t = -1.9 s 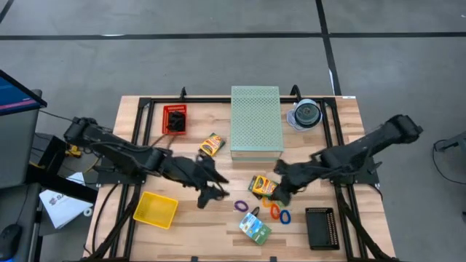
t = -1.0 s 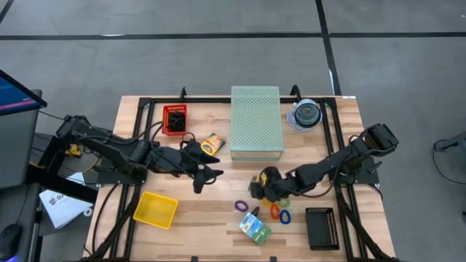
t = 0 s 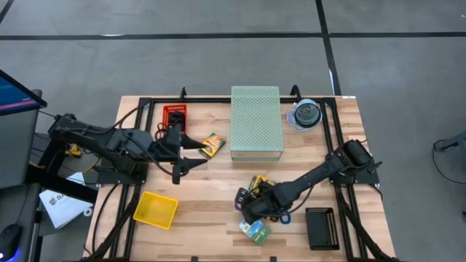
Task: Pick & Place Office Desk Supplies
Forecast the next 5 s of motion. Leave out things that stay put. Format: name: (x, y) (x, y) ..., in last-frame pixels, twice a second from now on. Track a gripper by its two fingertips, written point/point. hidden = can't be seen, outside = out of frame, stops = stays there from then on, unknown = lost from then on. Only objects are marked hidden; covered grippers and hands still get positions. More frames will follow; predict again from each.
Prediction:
robot's left gripper: (207, 146)/(208, 159) (206, 145)/(206, 158) (206, 145)/(206, 158) (206, 145)/(206, 158) (205, 145)/(206, 159) (202, 162)/(201, 173) (211, 170)/(209, 179) (221, 170)/(219, 179) (220, 172)/(220, 173) (216, 174)/(216, 174) (194, 131)/(194, 131)
robot's right gripper: (245, 206)/(254, 211) (256, 205)/(265, 209) (250, 208)/(259, 213) (256, 209)/(258, 209) (253, 195)/(253, 195) (237, 175)/(237, 175) (223, 163)/(223, 163) (221, 162)/(221, 162) (221, 161)/(221, 161) (218, 159)/(225, 159) (226, 161)/(238, 161)

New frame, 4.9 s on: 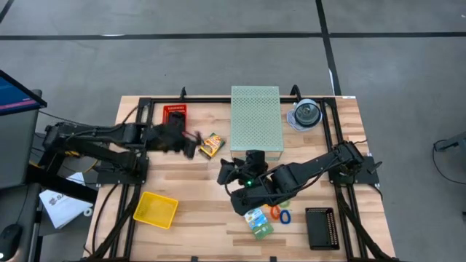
black hair tie: (199, 138) hidden hidden hidden hidden hidden (175, 116) hidden (175, 116) stops
robot's left gripper: (200, 143)/(200, 143) (182, 111)/(182, 111) (174, 120)/(175, 120) (169, 116)/(175, 115) (169, 115)/(178, 115) (169, 118)/(178, 119) (166, 116)/(175, 117) (183, 128)/(187, 131) (182, 128)/(184, 130) (186, 130)/(188, 132) (187, 132)/(189, 134)
robot's right gripper: (222, 159)/(234, 159) (234, 166)/(246, 167) (242, 169)/(254, 171) (243, 170)/(255, 171) (243, 170)/(255, 171) (242, 170)/(254, 171) (243, 170)/(254, 171) (240, 186)/(253, 187) (247, 195)/(257, 199) (247, 197)/(254, 200) (253, 196)/(260, 199)

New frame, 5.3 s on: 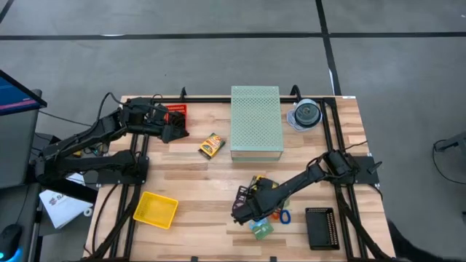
robot's left gripper: (187, 132)/(189, 134) (188, 131)/(190, 133) (188, 131)/(190, 133) (188, 131)/(190, 133) (188, 131)/(190, 133) (189, 129)/(190, 131) (180, 160)/(176, 163) (179, 166)/(173, 170) (194, 169)/(188, 173) (192, 171)/(192, 171) (188, 170)/(188, 170)
robot's right gripper: (254, 196)/(262, 199) (254, 197)/(261, 200) (258, 196)/(261, 197) (264, 199)/(264, 199) (274, 207)/(274, 207) (271, 211)/(271, 211) (231, 183)/(231, 183) (196, 177)/(196, 177) (195, 173)/(195, 173) (196, 172)/(196, 172) (194, 174)/(202, 170)

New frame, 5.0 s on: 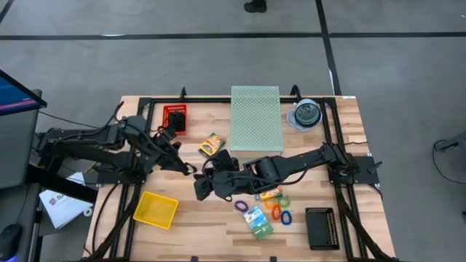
black hair tie: (191, 169) hidden hidden hidden hidden hidden hidden hidden hidden hidden (170, 114)
robot's left gripper: (188, 170)/(188, 170) (176, 130)/(176, 130) (179, 119)/(179, 119) (174, 116)/(178, 117) (171, 113)/(179, 114) (191, 119)/(196, 122) (192, 130)/(189, 134) (195, 130)/(193, 134) (198, 133)/(196, 137) (194, 138)/(191, 142) (188, 137)/(184, 141)
robot's right gripper: (194, 174)/(202, 170) (218, 179)/(231, 176) (231, 186)/(244, 185) (239, 193)/(252, 194) (238, 192)/(251, 192) (236, 186)/(250, 186) (234, 188)/(247, 188) (240, 194)/(253, 193) (224, 191)/(234, 191) (192, 198)/(200, 195) (220, 237)/(227, 229)

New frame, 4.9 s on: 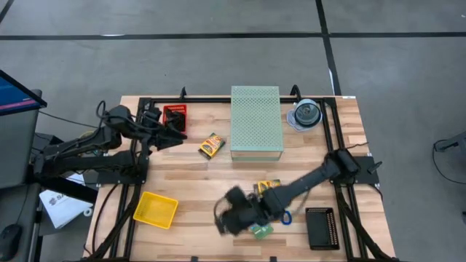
robot's left gripper: (188, 137)/(184, 141) (188, 138)/(184, 141) (188, 138)/(184, 141) (190, 140)/(187, 143) (192, 139)/(190, 142) (195, 131)/(193, 134) (200, 137)/(199, 139) (200, 152)/(198, 155) (199, 174)/(197, 180) (208, 187)/(209, 194) (218, 205)/(218, 212)
robot's right gripper: (221, 219)/(229, 213) outside outside outside (272, 233)/(272, 225) (266, 219)/(267, 212) (261, 217)/(266, 205) (260, 230)/(264, 217) (258, 226)/(262, 213) (259, 211)/(264, 201) (260, 207)/(265, 196)

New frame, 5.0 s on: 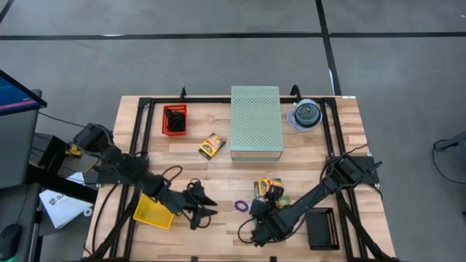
robot's left gripper: (218, 205)/(218, 212) (219, 207)/(220, 214) (219, 207)/(220, 214) (219, 206)/(220, 213) (219, 206)/(220, 213) (219, 206)/(220, 213) (219, 206)/(220, 213) (219, 207)/(219, 214) (212, 210)/(212, 217) (207, 184)/(209, 186) (228, 185)/(231, 184)
robot's right gripper: (260, 207)/(265, 196) (259, 234)/(265, 223) (261, 207)/(265, 196) (261, 205)/(265, 195) (262, 201)/(266, 191) (263, 196)/(267, 186) (258, 202)/(261, 196) (245, 200)/(249, 196) (242, 200)/(247, 196) (277, 229)/(283, 225) (290, 203)/(295, 202)

